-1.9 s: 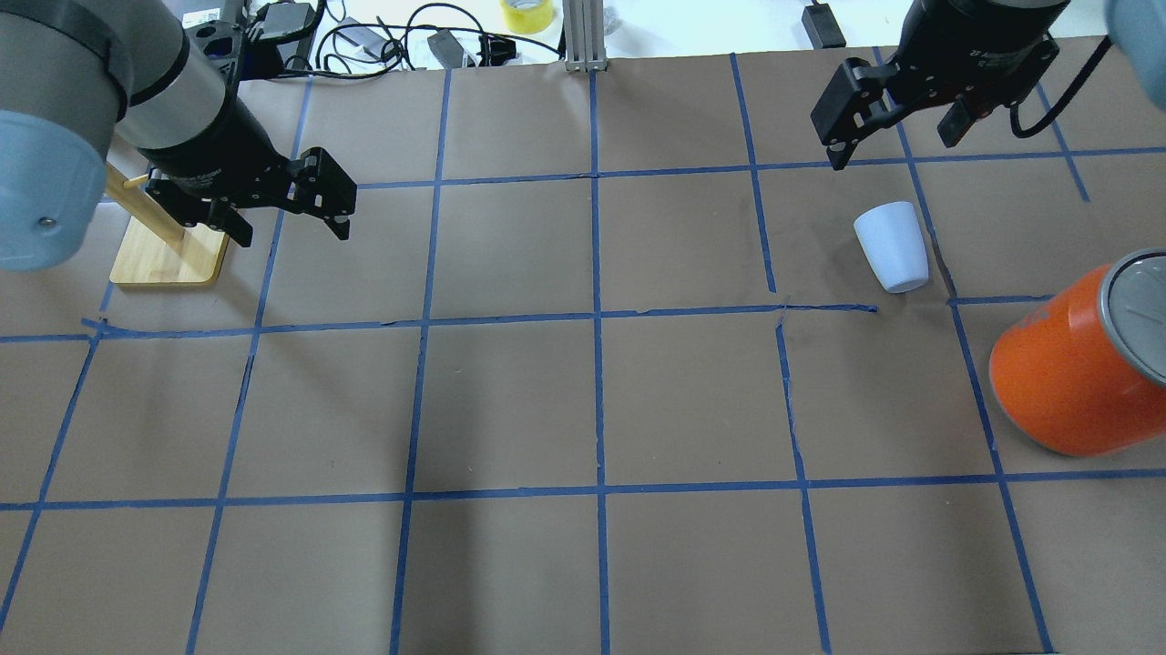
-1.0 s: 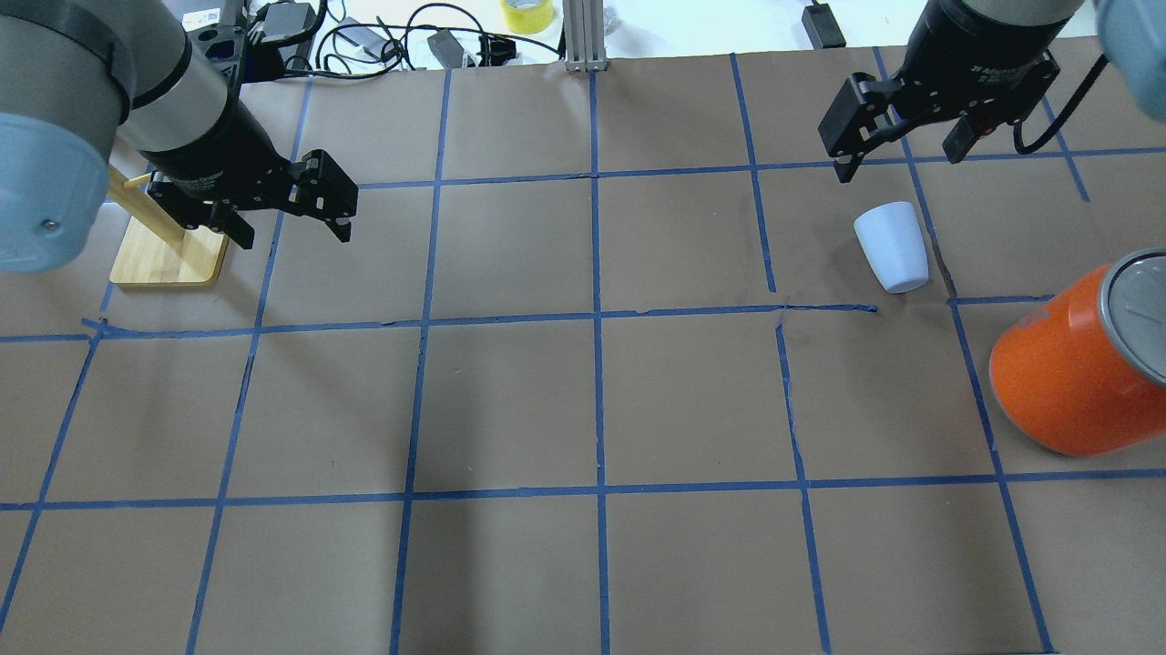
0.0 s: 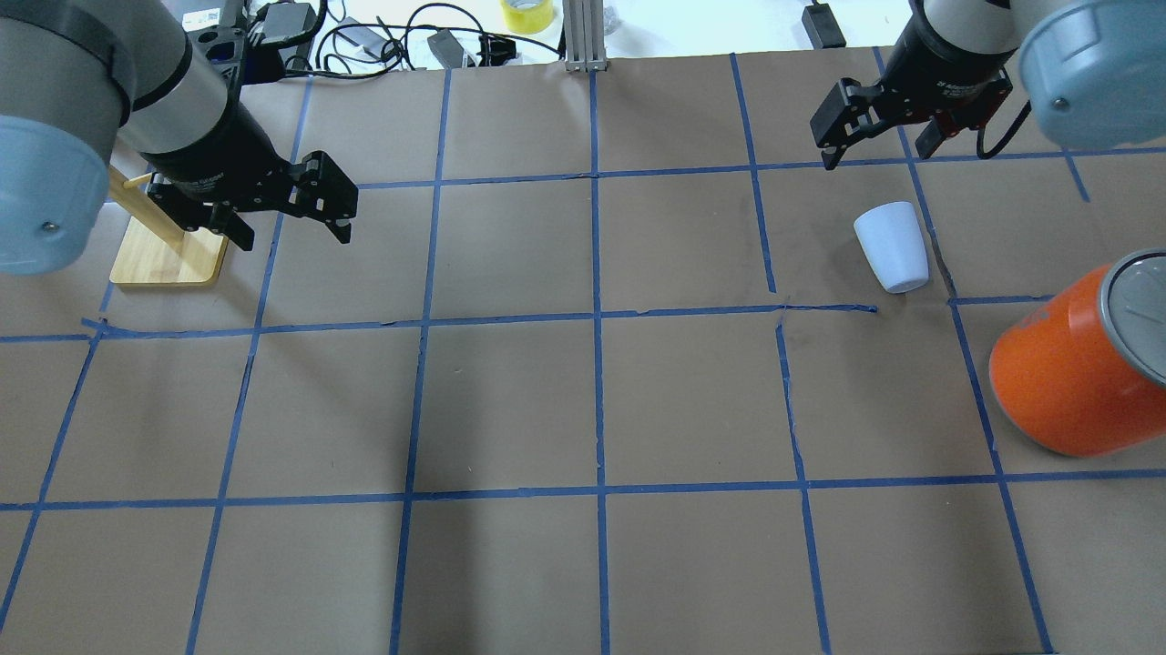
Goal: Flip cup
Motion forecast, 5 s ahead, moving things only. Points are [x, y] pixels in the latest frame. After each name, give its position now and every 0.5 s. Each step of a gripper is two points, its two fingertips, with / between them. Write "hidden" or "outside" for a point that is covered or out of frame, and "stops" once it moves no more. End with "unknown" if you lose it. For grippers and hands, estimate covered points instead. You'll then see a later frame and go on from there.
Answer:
pale blue cup: [893, 246] [893, 246] [893, 246] [893, 246] [893, 246] [893, 246] [896, 242] [823, 227] [721, 230] [625, 239] [603, 260]
robot's left gripper: [256, 244]/[345, 235] [256, 244]/[345, 235] [256, 244]/[345, 236] [257, 244]/[345, 236] [257, 244]/[345, 236] [257, 244]/[345, 236] [255, 245]/[344, 238] [246, 243]/[335, 236] [217, 233]/[308, 223] [201, 232]/[292, 220] [201, 235]/[292, 223]
robot's right gripper: [831, 160]/[917, 151] [870, 173]/[944, 163] [878, 218]/[945, 208] [864, 237]/[926, 226] [859, 243]/[919, 233] [865, 248]/[905, 241] [878, 242]/[893, 238] [810, 219]/[825, 214] [691, 236]/[702, 224] [617, 257]/[619, 241] [571, 290]/[570, 274]

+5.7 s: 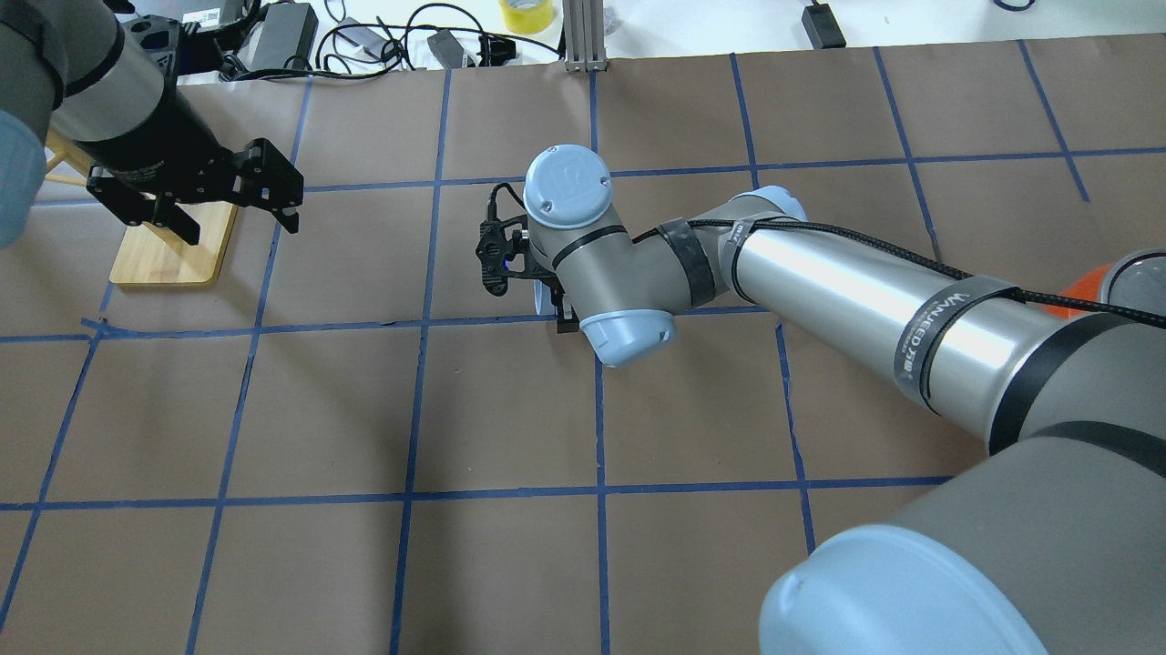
robot's left gripper: [202, 238]/[293, 226] [203, 239]/[293, 226] [203, 241]/[294, 229] [205, 242]/[295, 230] [206, 244]/[296, 232] [233, 237]/[317, 226] [323, 231]/[391, 214] [426, 247]/[482, 230] [494, 262]/[546, 242] [511, 275]/[561, 256] [539, 274]/[556, 265]
robot's right gripper: [562, 299]/[561, 284] [547, 295]/[546, 280] [548, 305]/[547, 288] [541, 318]/[540, 280] [540, 315]/[539, 270] [562, 299]/[564, 253] [621, 252]/[636, 205] [696, 209]/[737, 164] [785, 194]/[857, 152] [831, 169]/[916, 128] [830, 149]/[926, 125]

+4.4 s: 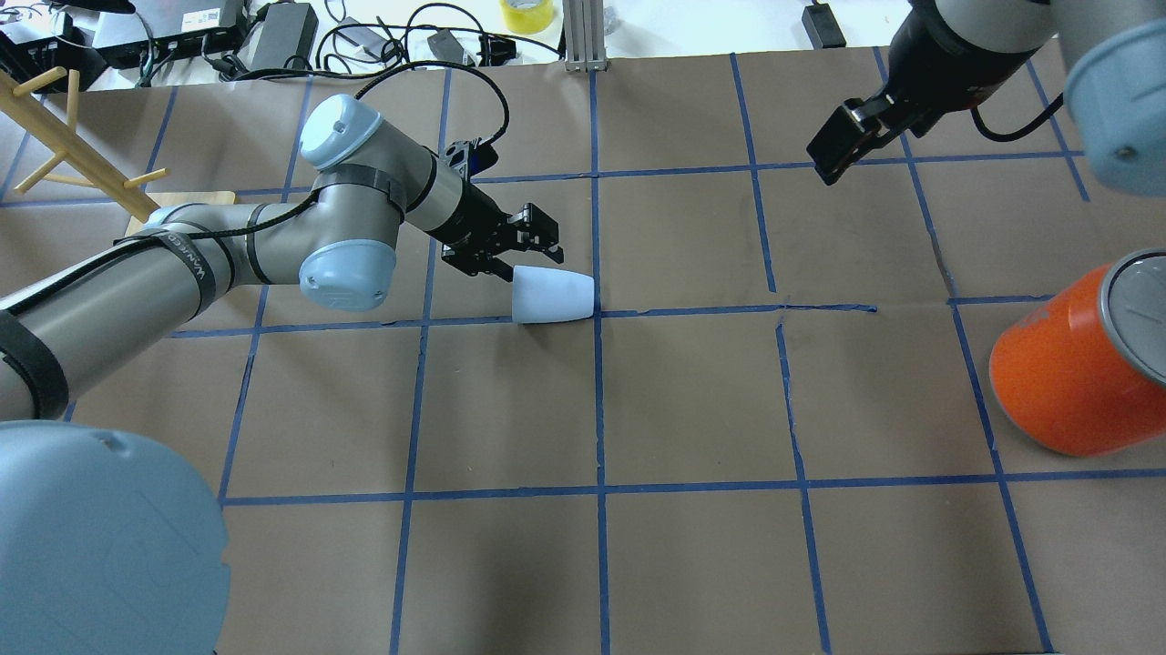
pale blue cup: [552, 295] [554, 298] [497, 254] [434, 205] [371, 155] [347, 167] [331, 191] [332, 211] stops
robot's left gripper: [510, 274]/[560, 254] [537, 277]/[559, 267] [527, 230]/[531, 227] [470, 173]/[475, 171] [393, 129]/[398, 131] [365, 143]/[370, 144] [350, 173]/[355, 174] [352, 193]/[357, 194] [354, 197]/[358, 198] [346, 194]/[365, 198] [301, 177]/[367, 189]
robot's right gripper: [824, 174]/[906, 133] [835, 153]/[930, 126] [822, 131]/[922, 124] [841, 126]/[945, 120] [841, 134]/[945, 125] [841, 140]/[943, 127] [841, 142]/[943, 126] [842, 142]/[944, 126] [842, 141]/[945, 126] [842, 141]/[945, 125] [844, 157]/[946, 142]

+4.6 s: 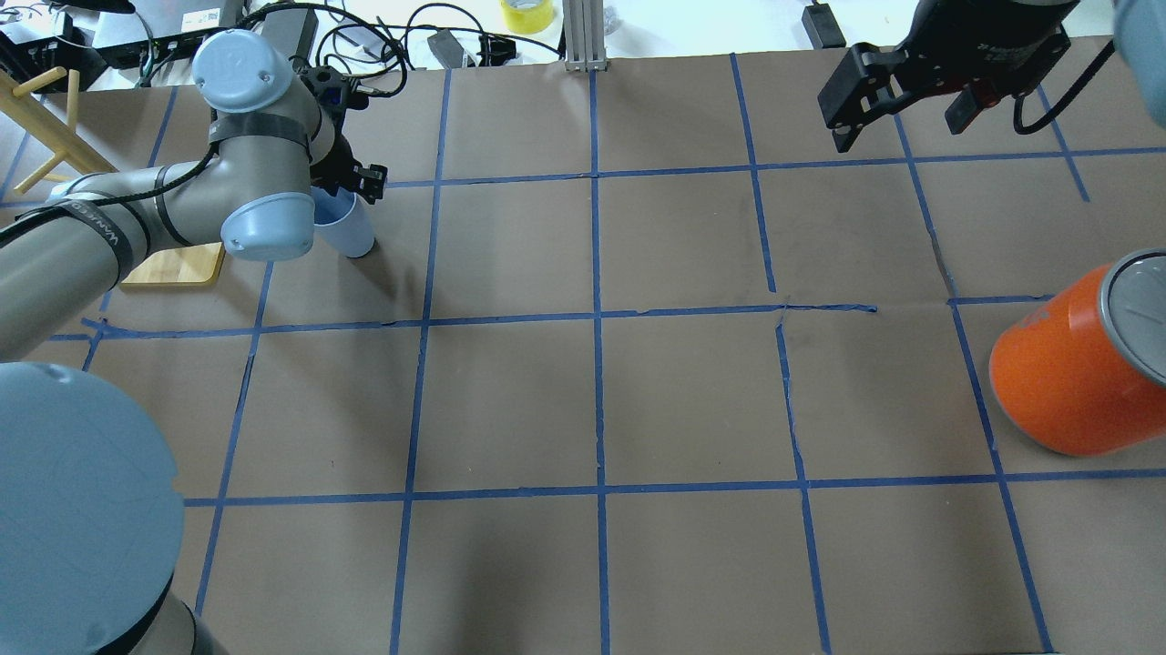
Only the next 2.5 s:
robot's left gripper: [341, 192]/[368, 197] [295, 174]/[362, 186] [222, 161]/[307, 171] [196, 204]/[292, 205] [225, 223]/[318, 215] [233, 224]/[326, 215]

